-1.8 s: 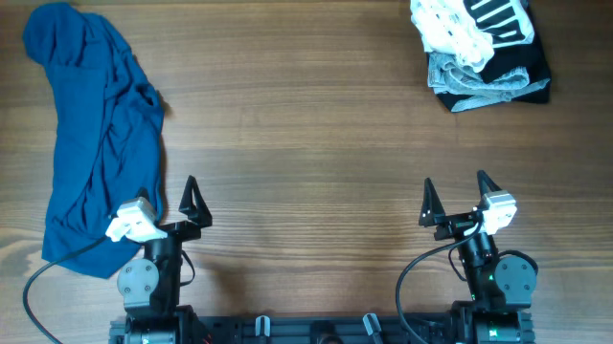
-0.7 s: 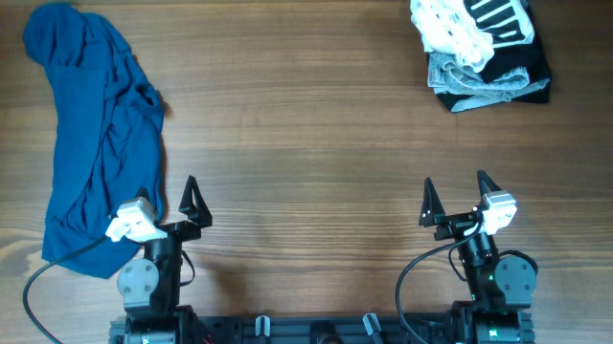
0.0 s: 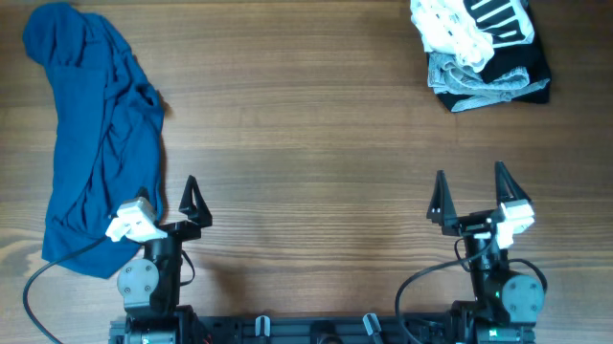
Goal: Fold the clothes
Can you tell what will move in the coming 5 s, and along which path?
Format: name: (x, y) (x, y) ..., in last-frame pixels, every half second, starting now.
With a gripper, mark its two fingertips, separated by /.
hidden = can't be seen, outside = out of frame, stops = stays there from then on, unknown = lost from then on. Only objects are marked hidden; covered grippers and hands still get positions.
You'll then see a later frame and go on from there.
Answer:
blue shirt: (98, 143) (98, 143) (98, 143) (98, 143) (116, 137) (183, 95) (227, 67) (236, 80) (246, 105) (257, 131) (283, 132)
robot's left gripper: (145, 188)/(190, 178) (127, 176)/(178, 163) (160, 160)/(203, 143) (108, 183)/(146, 154) (143, 190)/(149, 187) (226, 62)/(226, 61) (261, 11)/(262, 11) outside (177, 9)/(178, 9) (184, 52)/(185, 52) (202, 47)/(252, 47)
robot's right gripper: (441, 172)/(496, 162) (430, 115)/(487, 91) (404, 75)/(445, 67) (371, 92)/(408, 82) (373, 93)/(407, 86) (370, 90)/(402, 84) (304, 88)/(334, 69) (287, 55)/(289, 53) (378, 55)/(380, 54) (342, 56)/(343, 56) (393, 28)/(436, 20)

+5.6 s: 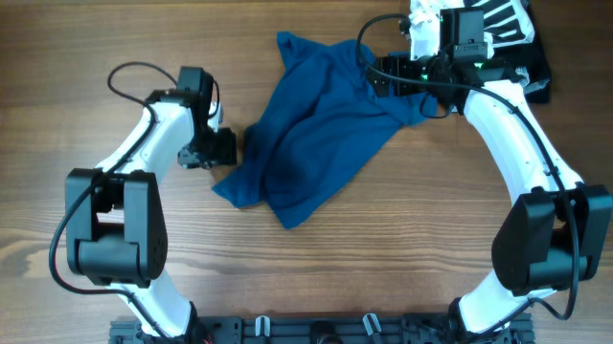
blue shirt: (320, 126) (322, 127) (306, 123) (298, 123) (290, 123) (282, 120) (272, 115) (266, 112) (263, 104) (260, 93) (257, 95)
robot's left gripper: (204, 162)/(232, 160) (238, 192)/(248, 191) (157, 115)/(157, 115) (113, 150)/(147, 123) (193, 221)/(213, 204) (163, 202)/(177, 189) (76, 118)/(76, 118) (79, 125)/(79, 125) (80, 126)/(80, 126) (82, 128)/(82, 128) (83, 131)/(83, 131)
robot's right gripper: (367, 74)/(406, 68) (367, 73)/(406, 66) (367, 73)/(406, 66) (369, 75)/(409, 68) (371, 78)/(412, 72) (371, 79)/(412, 74) (354, 100)/(377, 96) (322, 128)/(347, 121) (337, 50)/(337, 50) (341, 51)/(386, 49) (328, 116)/(351, 112)

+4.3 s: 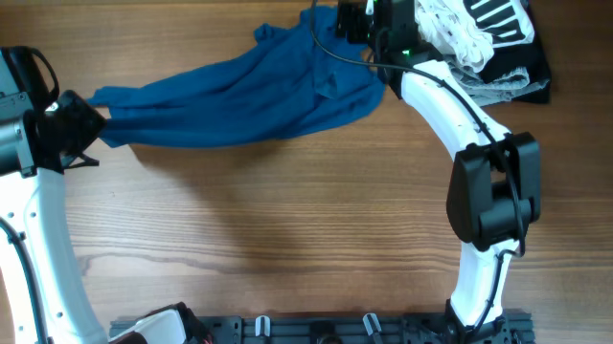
blue shirt: (261, 93) (258, 95) (258, 97) (252, 103) (240, 116) (238, 125) (239, 125) (241, 107) (260, 105) (243, 85) (239, 85)
robot's left gripper: (81, 127)/(81, 127) (83, 130)/(83, 130) (84, 132)/(84, 132) (19, 115)/(19, 115) (73, 143)/(73, 143) (81, 138)/(82, 138) (81, 138)/(81, 138) (74, 132)/(74, 132) outside outside outside
robot's right gripper: (338, 9)/(383, 8) (330, 116)/(350, 112) (333, 122)/(352, 119) (401, 45)/(402, 45) (382, 74)/(382, 74) (364, 120)/(389, 118) (376, 136)/(401, 135) (387, 115)/(388, 115) (497, 8)/(500, 8) outside outside

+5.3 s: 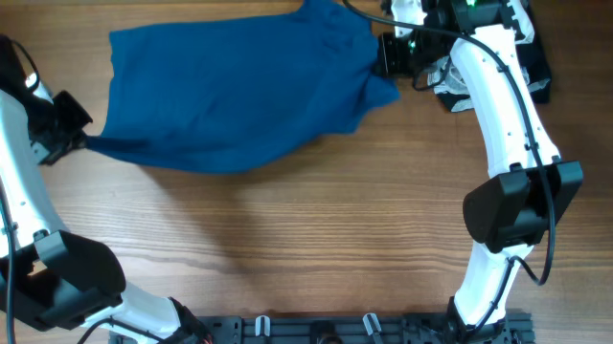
blue shirt: (239, 88) (249, 108) (255, 122) (257, 125) (257, 125) (257, 125) (257, 125) (258, 124) stops
robot's left gripper: (86, 143)/(87, 143) (129, 208)/(131, 207) (111, 176)/(139, 149) (118, 81)/(155, 66) (122, 103)/(159, 86) (123, 109)/(160, 92) (123, 113)/(161, 96) (123, 113)/(161, 96) (123, 116)/(161, 99) (112, 190)/(151, 156) (127, 244)/(156, 203)
robot's right gripper: (375, 71)/(376, 71) (393, 156)/(395, 157) (372, 102)/(405, 107) (357, 66)/(393, 62) (328, 143)/(365, 138) (340, 134)/(363, 134) (358, 126)/(361, 126) (364, 138)/(365, 138) (430, 95)/(438, 96) (416, 119)/(449, 123) (393, 177)/(420, 183)

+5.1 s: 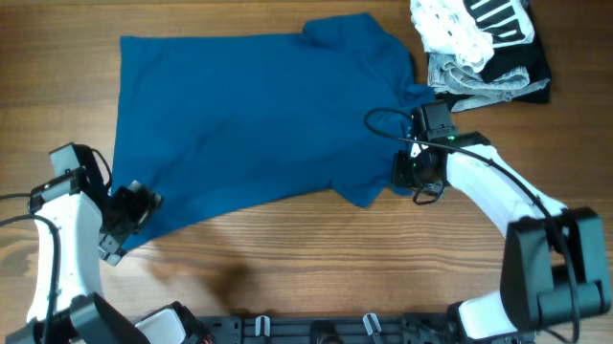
robot's left gripper: (128, 249)/(157, 209) (110, 258)/(135, 216) (127, 242)/(128, 240) (81, 213)/(81, 212) (78, 213)/(78, 212) (106, 173)/(122, 153) (40, 65)/(86, 37) (86, 93)/(125, 81) (102, 95)/(119, 89) (88, 91)/(89, 91) (102, 99)/(102, 99)
robot's right gripper: (393, 179)/(415, 184) (397, 187)/(398, 187) (395, 184)/(395, 184) (430, 193)/(431, 193) (434, 146)/(435, 147) (391, 110)/(411, 112) (385, 42)/(430, 30) (353, 65)/(386, 54) (326, 56)/(345, 48) (309, 60)/(339, 49) (330, 87)/(335, 86)

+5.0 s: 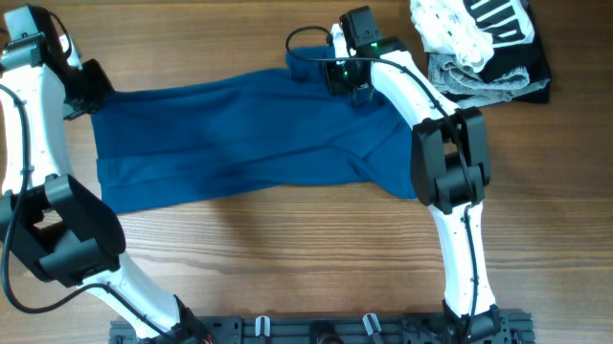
blue shirt: (261, 133) (261, 137) (261, 134) (265, 137) (273, 145) (280, 152) (268, 155) (255, 154) (286, 153) stops
robot's left gripper: (102, 99)/(102, 99) (102, 99)/(102, 99) (101, 98)/(102, 98) (79, 92)/(79, 92) (95, 154)/(112, 145) (91, 186)/(128, 162) (128, 183)/(129, 182) (100, 143)/(101, 142) (227, 133)/(236, 133) (191, 120)/(238, 115) (185, 120)/(232, 115)
robot's right gripper: (330, 87)/(335, 86) (317, 38)/(349, 28) (334, 60)/(337, 60) (396, 17)/(396, 17) (391, 123)/(394, 123) (375, 93)/(416, 85) (369, 79)/(380, 78) (356, 97)/(360, 97) (354, 97)/(362, 97) (366, 133)/(403, 138) (364, 145)/(364, 145)

